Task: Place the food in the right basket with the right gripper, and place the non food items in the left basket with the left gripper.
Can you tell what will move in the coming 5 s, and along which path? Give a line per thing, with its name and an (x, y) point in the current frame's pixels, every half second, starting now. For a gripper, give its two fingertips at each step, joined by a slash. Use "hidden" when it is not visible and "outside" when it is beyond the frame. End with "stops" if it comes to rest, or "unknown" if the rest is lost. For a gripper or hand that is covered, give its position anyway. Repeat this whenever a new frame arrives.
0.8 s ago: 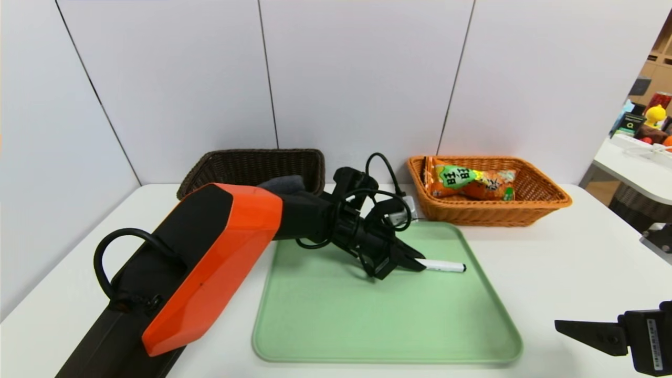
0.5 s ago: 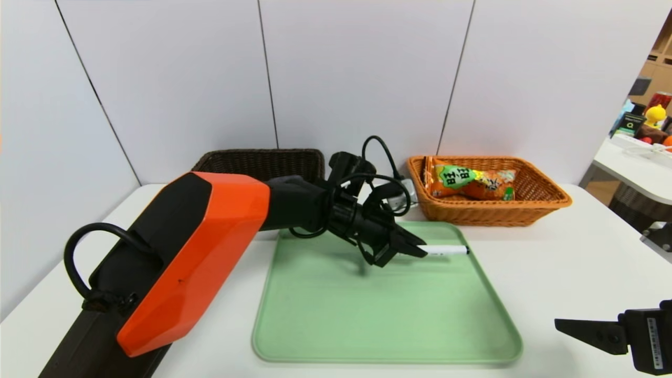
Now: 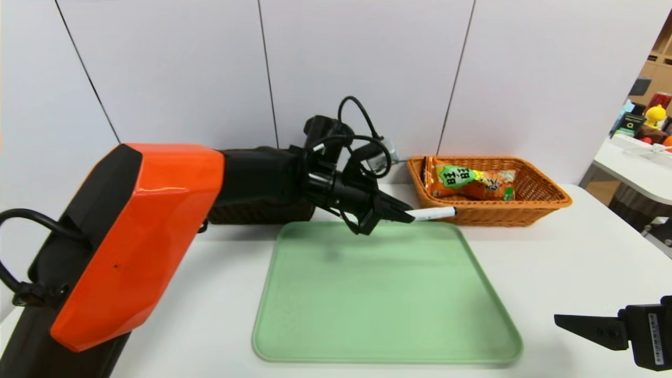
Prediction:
white marker pen: (417, 215) (359, 159) (294, 143) (266, 166) (267, 180) (270, 192) hidden hidden hidden hidden hidden
left gripper: (415, 219)/(414, 210) (361, 162)/(359, 154) (297, 146)/(295, 138) (270, 170)/(267, 162) (269, 180)/(267, 171) (270, 189)/(269, 178) (265, 172)/(269, 155) (269, 144)/(259, 127) (228, 131)/(219, 122) (174, 139)/(171, 135) (134, 173)/(131, 170)
right gripper: (554, 321)/(554, 317) (540, 300)/(540, 295) (531, 299)/(531, 295) (529, 301)/(529, 297) (529, 303)/(529, 299) (529, 305)/(529, 300) (530, 304)/(530, 300) (531, 294)/(531, 290) (532, 280)/(564, 276) (543, 273)/(599, 267) (604, 299)/(639, 288)

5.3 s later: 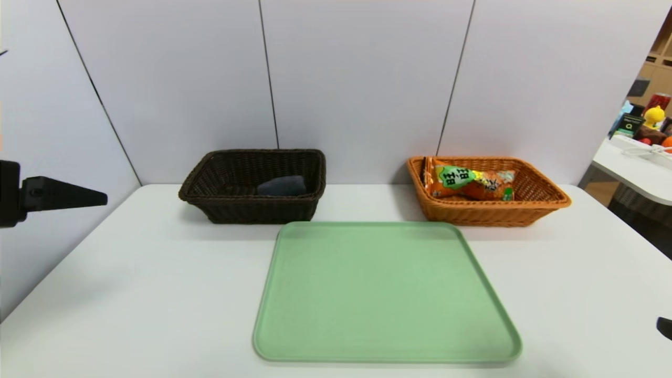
left gripper: (107, 200)/(105, 196) (61, 284)/(60, 279) outside outside outside outside outside outside outside outside outside

